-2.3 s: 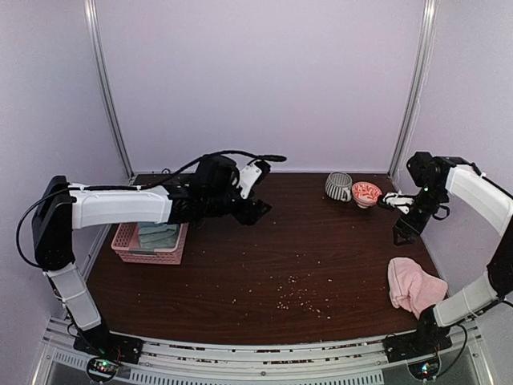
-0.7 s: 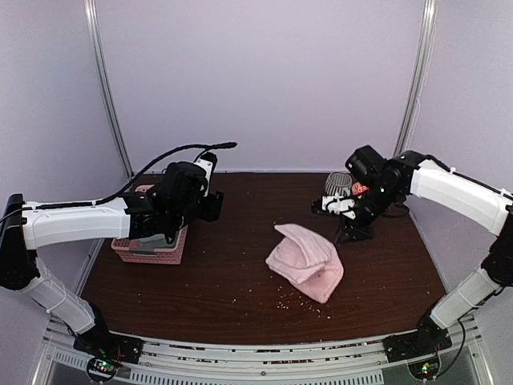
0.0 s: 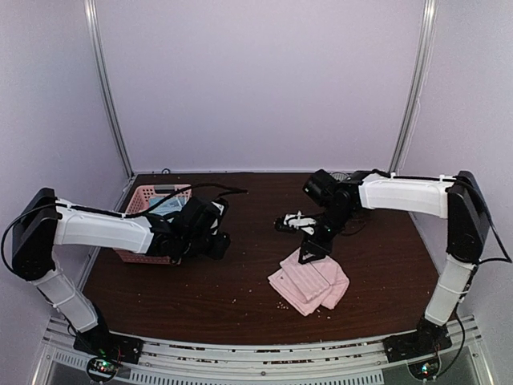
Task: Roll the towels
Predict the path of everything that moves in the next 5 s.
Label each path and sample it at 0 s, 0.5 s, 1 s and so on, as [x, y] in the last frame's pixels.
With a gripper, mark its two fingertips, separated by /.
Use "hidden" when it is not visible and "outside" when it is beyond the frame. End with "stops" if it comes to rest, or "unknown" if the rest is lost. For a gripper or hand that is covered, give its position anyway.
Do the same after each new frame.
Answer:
pink towel: [309, 281] [309, 280] [309, 278] [309, 278] [309, 278] [309, 277] [289, 261] [259, 168] [304, 235] [316, 251] [318, 253]
robot's left gripper: [214, 236]/[229, 242] [199, 232]/[216, 235] [200, 236]/[217, 239] [199, 232]/[216, 235] [199, 233]/[216, 236] [200, 235]/[217, 238] [198, 233]/[216, 236] [187, 222]/[206, 225] [202, 228]/[219, 233] [230, 228]/[237, 230] [240, 233]/[248, 234]
robot's right gripper: [300, 262]/[302, 254] [285, 272]/[288, 263] [281, 257]/[281, 257] [268, 216]/[271, 211] [280, 257]/[284, 250] [285, 266]/[288, 260] [273, 232]/[273, 232] [300, 82]/[300, 82] [353, 241]/[353, 240] [373, 240]/[374, 238] [365, 224]/[374, 212]

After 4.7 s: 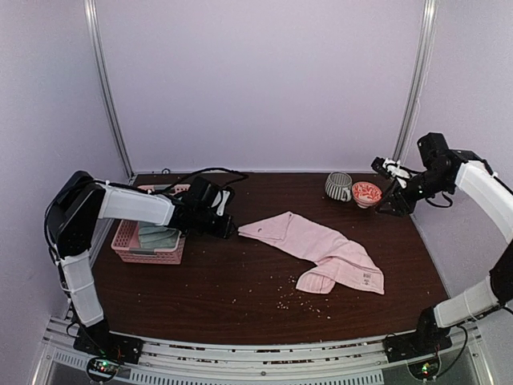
pink towel: [318, 253] [318, 253] [319, 251] [323, 245] [322, 245] [322, 246] [321, 246] [305, 232] [312, 235] [313, 251] [313, 251]
robot's left gripper: [229, 228]/[238, 230] [246, 233]/[249, 233] [236, 202]/[236, 202] [235, 230]/[245, 233] [240, 228]/[250, 234] [282, 228]/[290, 237] [278, 234]/[279, 236] [247, 191]/[247, 191] [227, 194]/[228, 194] [234, 224]/[239, 225] [228, 229]/[238, 237]
robot's right gripper: [376, 210]/[383, 198] [366, 250]/[373, 236] [371, 264]/[373, 260] [371, 237]/[372, 236] [367, 241]/[367, 241] [364, 244]/[365, 243] [363, 245]/[363, 244] [377, 233]/[377, 233] [398, 207]/[398, 207] [382, 218]/[383, 218] [397, 225]/[405, 222]

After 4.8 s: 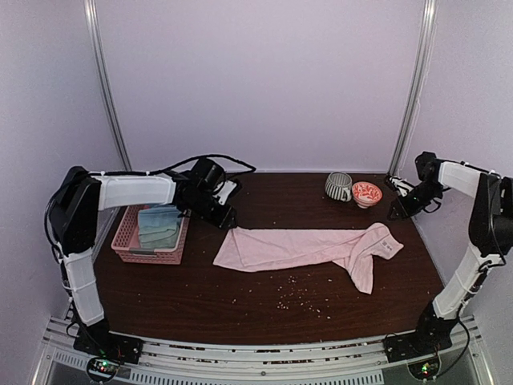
pink towel: [313, 251] [313, 251] [313, 251] [313, 251] [313, 250] [313, 249] [301, 190] [302, 195] [307, 237] [300, 252] [297, 252]
robot's left gripper: [227, 220]/[238, 226] [234, 243]/[242, 252] [236, 247]/[245, 258] [245, 253]/[251, 263] [242, 256]/[245, 263] [244, 237]/[244, 238] [206, 156]/[207, 156] [175, 149]/[176, 150] [187, 175]/[187, 175] [216, 202]/[226, 207] [212, 225]/[215, 226]
robot's right gripper: [389, 218]/[396, 215] [399, 242]/[408, 240] [399, 247]/[405, 246] [398, 236]/[399, 236] [396, 237]/[397, 237] [397, 231]/[397, 231] [408, 155]/[408, 155] [427, 149]/[427, 149] [429, 179]/[429, 179] [393, 206]/[399, 205] [393, 243]/[396, 240]

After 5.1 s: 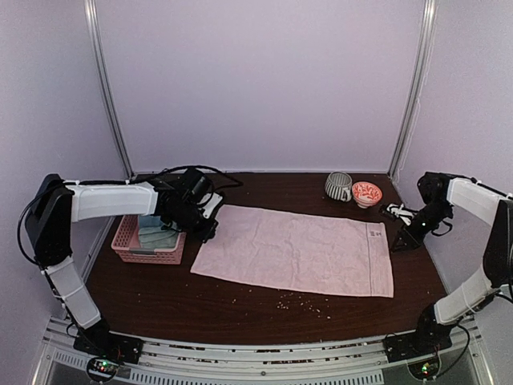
pink towel: [297, 252] [297, 252] [297, 252] [299, 258] [302, 268] [308, 274] [308, 274] [307, 273] stops
robot's left gripper: [211, 234]/[213, 235] [204, 248]/[205, 249] [204, 258]/[205, 259] [205, 263]/[205, 264] [203, 292]/[203, 292] [204, 246]/[216, 254] [225, 227]/[230, 229] [225, 239]/[226, 239] [213, 206]/[225, 210] [205, 212]/[217, 215] [207, 220]/[219, 223]
robot's right gripper: [392, 250]/[393, 247] [384, 277]/[384, 275] [385, 284]/[385, 283] [387, 285]/[388, 284] [400, 288]/[400, 287] [398, 250]/[400, 240] [384, 227]/[388, 225] [381, 234]/[385, 232] [380, 192]/[388, 190] [381, 206]/[390, 204] [382, 222]/[389, 221]

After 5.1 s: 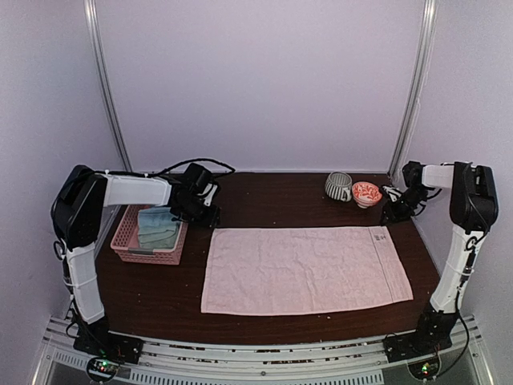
pink towel: [304, 270] [304, 270] [304, 269] [305, 268] [305, 269] [305, 269] [302, 263] [298, 253] [303, 252] [309, 253] [310, 253]
robot's left gripper: [207, 221]/[219, 224] [208, 223]/[219, 226] [208, 225]/[219, 228] [210, 227]/[223, 229] [214, 227]/[222, 229] [218, 229]/[220, 229] [217, 217]/[217, 217] [214, 198]/[214, 198] [219, 208]/[220, 208] [231, 214]/[232, 214] [223, 211]/[231, 210]
robot's right gripper: [382, 223]/[389, 222] [383, 226]/[386, 226] [383, 220]/[383, 220] [384, 217]/[384, 217] [384, 220]/[384, 220] [383, 221]/[383, 221] [383, 220]/[383, 220] [382, 204]/[382, 204] [388, 209]/[388, 209] [392, 212]/[392, 212] [392, 212]/[392, 212]

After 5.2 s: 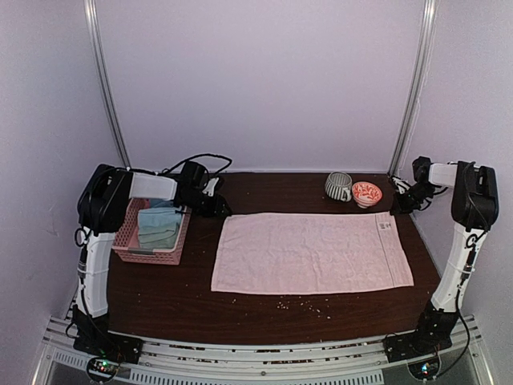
pink towel: [310, 253] [310, 253] [310, 253] [310, 253] [309, 255] [305, 245] [303, 250] [303, 258] [303, 261] stops
robot's left gripper: [225, 215]/[232, 214] [234, 215]/[239, 214] [230, 216]/[237, 218] [224, 215]/[233, 218] [227, 216]/[228, 216] [220, 190]/[221, 190] [213, 213]/[214, 213] [208, 231]/[209, 232] [208, 230]/[208, 230] [207, 243]/[207, 243] [209, 250]/[210, 250]
robot's right gripper: [392, 212]/[392, 212] [392, 212]/[392, 212] [391, 212]/[391, 212] [390, 212]/[390, 212] [389, 212]/[389, 212] [390, 202]/[390, 202] [392, 216]/[392, 216] [398, 229]/[398, 229] [401, 237]/[401, 237] [400, 252]/[400, 252] [404, 253]/[404, 253]

